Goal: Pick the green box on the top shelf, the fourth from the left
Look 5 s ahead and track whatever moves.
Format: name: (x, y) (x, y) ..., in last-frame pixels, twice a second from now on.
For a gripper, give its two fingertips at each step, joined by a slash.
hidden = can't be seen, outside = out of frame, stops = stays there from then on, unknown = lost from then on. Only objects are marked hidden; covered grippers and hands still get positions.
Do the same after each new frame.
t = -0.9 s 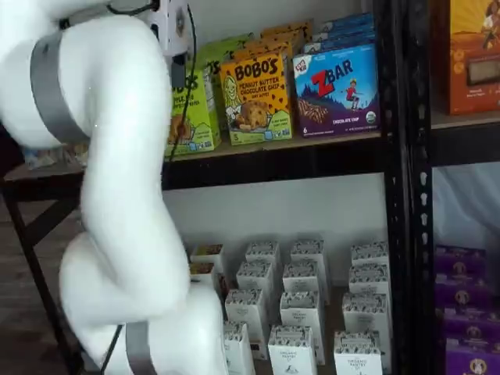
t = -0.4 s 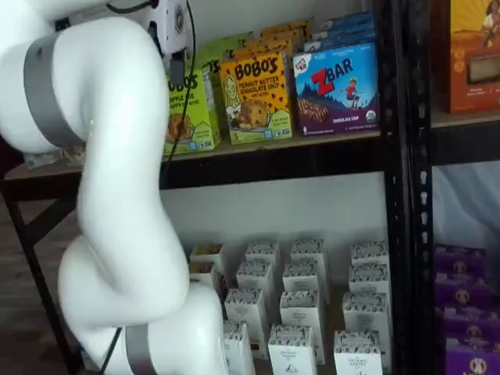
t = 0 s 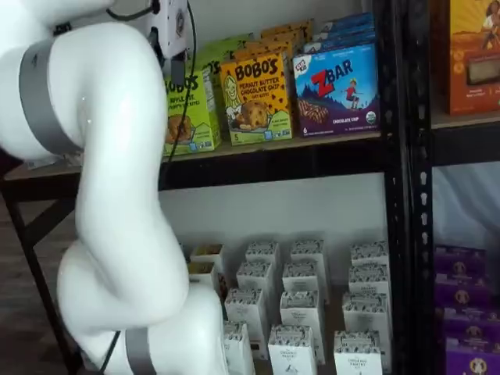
robot gripper: (178, 84)/(152, 94) (177, 77)/(160, 95) (177, 73)/(162, 94) (182, 70)/(166, 88) (187, 66)/(171, 82) (193, 67)/(177, 85) (200, 68)/(184, 87) (201, 69)/(187, 90) (201, 73)/(189, 93) (201, 76)/(191, 96) (200, 79)/(191, 98)

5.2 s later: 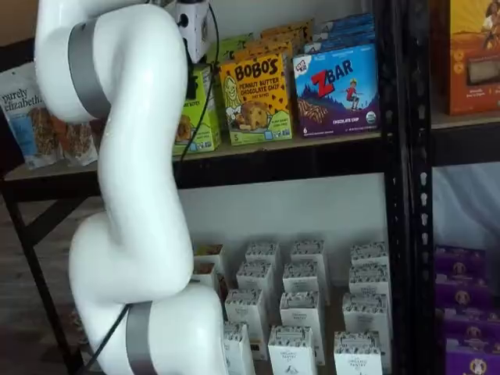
green Bobo's apple pie box: (187, 112) (187, 112) (187, 112) (187, 112) (187, 110) (187, 110) (185, 108) (182, 107) (178, 109) (176, 114) (178, 122)
robot gripper: (200, 80)/(191, 99) (197, 84)/(191, 99) (195, 88)/(191, 99) (195, 89)/(191, 98) (195, 88)/(191, 98) (194, 88)/(190, 97) (191, 86)/(186, 96) (187, 85)/(182, 94) (183, 86)/(178, 95) (181, 89)/(177, 99) (183, 96)/(180, 105)

